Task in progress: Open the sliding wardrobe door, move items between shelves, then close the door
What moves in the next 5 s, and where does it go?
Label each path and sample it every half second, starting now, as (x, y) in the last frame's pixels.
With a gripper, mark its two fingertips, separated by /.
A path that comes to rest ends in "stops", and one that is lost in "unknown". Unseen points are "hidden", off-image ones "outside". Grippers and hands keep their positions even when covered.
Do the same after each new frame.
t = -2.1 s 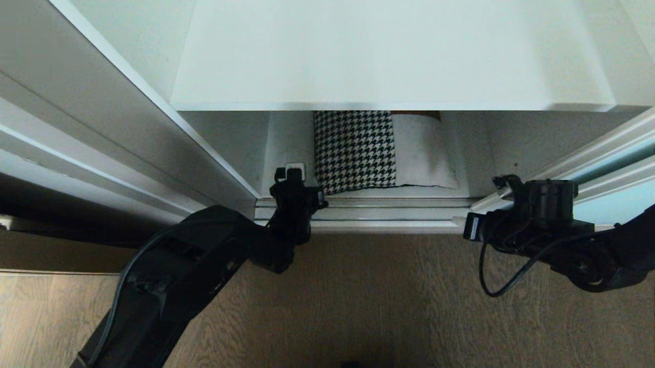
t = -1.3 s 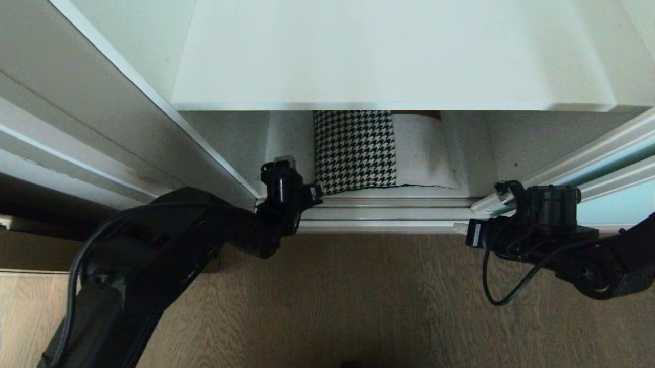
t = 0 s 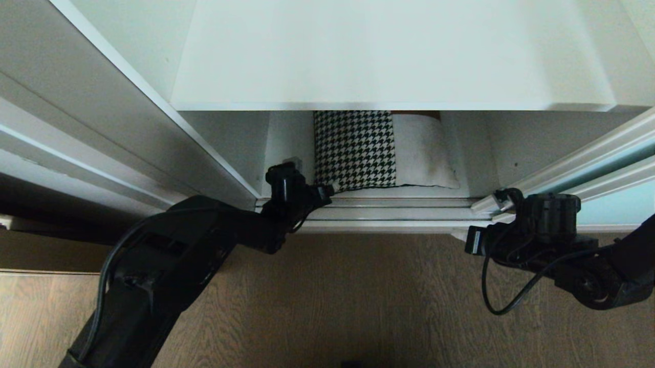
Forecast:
houndstooth patchwork cushion: (381, 139) (381, 139) (381, 138) (382, 138) (383, 138) (383, 138) (383, 138) (378, 144) (372, 149) (367, 155) (362, 163)
robot's left gripper: (304, 190)/(335, 185) (313, 199)/(342, 196) (316, 195)/(345, 195) (319, 193)/(349, 197) (314, 197)/(345, 201) (317, 194)/(341, 196) (332, 197)/(332, 197) (330, 199)/(331, 199) (328, 207)/(328, 207) (325, 224)/(326, 224) (310, 231)/(311, 231)
robot's right gripper: (454, 239)/(455, 239) (458, 236)/(459, 237) (464, 236)/(464, 237) (468, 237)/(468, 237) (467, 238)/(468, 238) (467, 239)/(467, 239) (466, 240)/(467, 240) (466, 242)/(466, 242) (466, 248)/(466, 248) (467, 243)/(468, 243) (460, 247)/(461, 248)

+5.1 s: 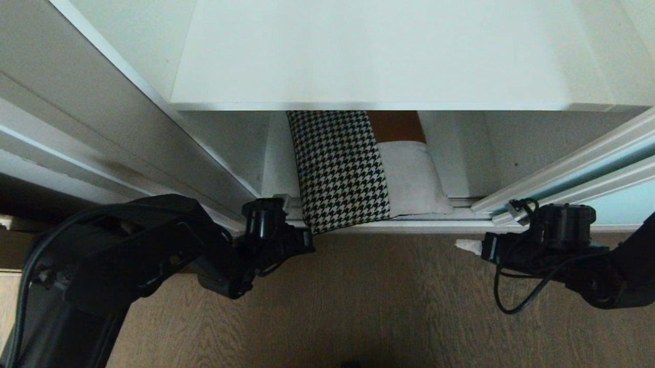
houndstooth patchwork cushion: (361, 165) (359, 168) (358, 170) (357, 171) (356, 172) (355, 177) (353, 179) (353, 179) (352, 179) stops
robot's left gripper: (308, 231)/(308, 231) (303, 234)/(303, 234) (302, 241)/(302, 241) (304, 242)/(305, 242) (305, 245)/(306, 245) (307, 254)/(308, 254) (307, 258)/(308, 258) (310, 258)/(310, 259) (312, 260)/(312, 261) stops
robot's right gripper: (459, 250)/(459, 250) (451, 254)/(452, 254) (453, 253)/(453, 253) (455, 253)/(456, 253) (440, 259)/(458, 264) (426, 240)/(448, 247) (427, 231)/(450, 241) (424, 218)/(447, 228) (421, 205)/(443, 214) (420, 197)/(442, 208) (418, 193)/(439, 205)

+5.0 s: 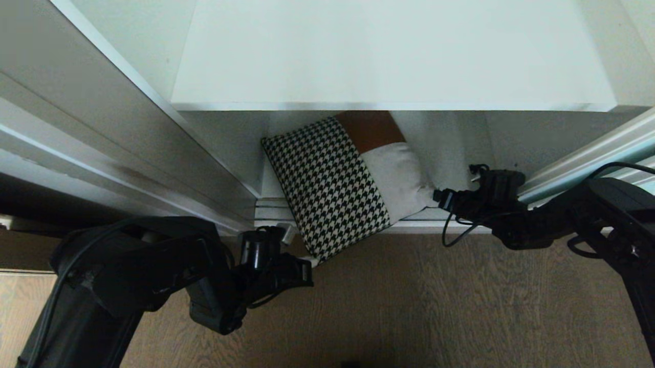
houndstooth patchwork cushion: (348, 178) (348, 179) (348, 179) (348, 179) (350, 181) (357, 180) (368, 178) (374, 177) (378, 175) (381, 173) (384, 174)
robot's left gripper: (313, 263)/(314, 263) (313, 263)/(314, 264) (314, 263)/(314, 263) (313, 261)/(313, 261) (321, 261)/(322, 261) (318, 254)/(319, 254) (315, 257)/(316, 257) (307, 253)/(324, 254) (308, 245)/(335, 242) (314, 236)/(344, 231) (318, 248)/(349, 243)
robot's right gripper: (418, 193)/(439, 205) (414, 195)/(434, 206) (421, 200)/(426, 203) (420, 205)/(422, 206) (423, 209)/(425, 210) (434, 207)/(436, 208) (442, 204)/(444, 205) (449, 206)/(451, 207) (451, 210)/(452, 211) (452, 209)/(454, 210) (455, 215)/(457, 216)

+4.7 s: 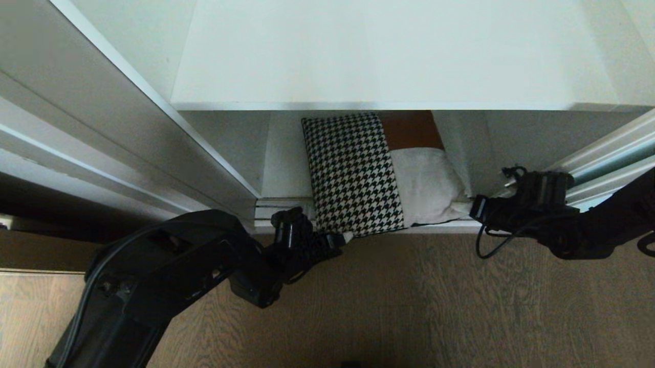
houndstooth patchwork cushion: (383, 173) (384, 175) (385, 177) (389, 177) (395, 173) (399, 172) (398, 173) (401, 175) (407, 178) (413, 184) (423, 192)
robot's left gripper: (320, 240)/(349, 234) (319, 248)/(349, 243) (320, 246)/(351, 242) (316, 235)/(347, 231) (318, 227)/(350, 225) (328, 220)/(343, 218) (330, 222)/(333, 221) (329, 225)/(333, 225) (327, 216)/(331, 216) (330, 200)/(334, 199) (341, 192)/(345, 191)
robot's right gripper: (453, 209)/(455, 211) (456, 216)/(458, 217) (455, 219)/(457, 220) (455, 223)/(457, 224) (457, 224)/(459, 225) (456, 225)/(458, 226) (457, 227)/(458, 228) (460, 228)/(462, 229) (466, 231)/(467, 232) (471, 233)/(473, 234) (487, 233)/(488, 234)

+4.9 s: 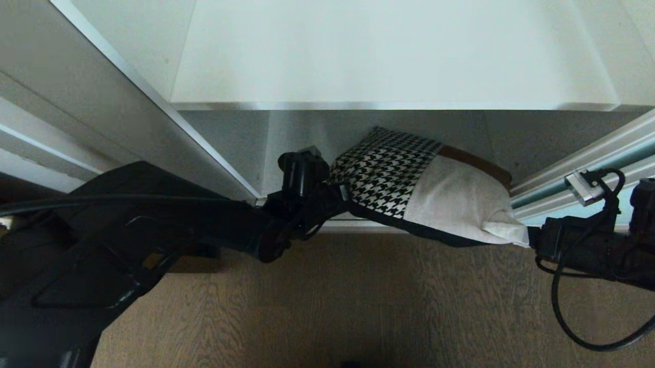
houndstooth patchwork cushion: (422, 191) (430, 200) (434, 205) (436, 209) (436, 208) (438, 225) (440, 244) (442, 242) (449, 244) (460, 245) (479, 244)
robot's left gripper: (339, 192)/(344, 191) (343, 198)/(348, 197) (343, 196)/(348, 195) (340, 200)/(345, 199) (339, 200)/(344, 200) (341, 200)/(346, 200) (338, 201)/(343, 200) (339, 197)/(344, 196) (340, 200)/(345, 199) (344, 203)/(350, 203) (347, 201)/(353, 201)
robot's right gripper: (484, 233)/(486, 234) (498, 243)/(500, 244) (504, 258)/(505, 259) (506, 267)/(507, 267) (509, 271)/(510, 271) (511, 273)/(512, 273) (511, 276)/(512, 277) (515, 271)/(516, 272) (525, 268)/(525, 269) (542, 274)/(542, 275) (568, 276)/(567, 277)

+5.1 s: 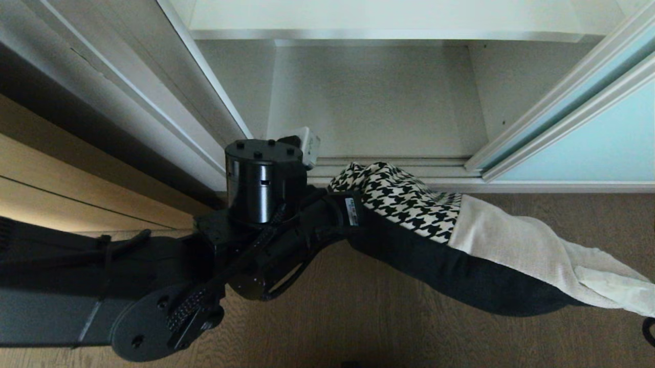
houndstooth patchwork cushion: (484, 243) (493, 243) (494, 244) (494, 246) (494, 248) (494, 250) (494, 256) (494, 262) stops
robot's left gripper: (350, 198)/(356, 197) (346, 192)/(353, 192) (345, 188)/(351, 188) (343, 187)/(349, 186) (342, 185)/(349, 185) (341, 185)/(348, 185) (341, 187)/(348, 187) (340, 191)/(347, 191) (340, 196)/(346, 196) (340, 189)/(347, 189) (340, 183)/(347, 183)
robot's right gripper: (577, 277)/(576, 277) (622, 282)/(619, 282) (626, 286)/(623, 285) (625, 287)/(622, 286) (626, 285)/(623, 285) (625, 286)/(622, 285) (625, 285)/(621, 285) (624, 285)/(621, 284) (621, 282)/(617, 282) (625, 272)/(620, 272) (618, 268)/(614, 268)

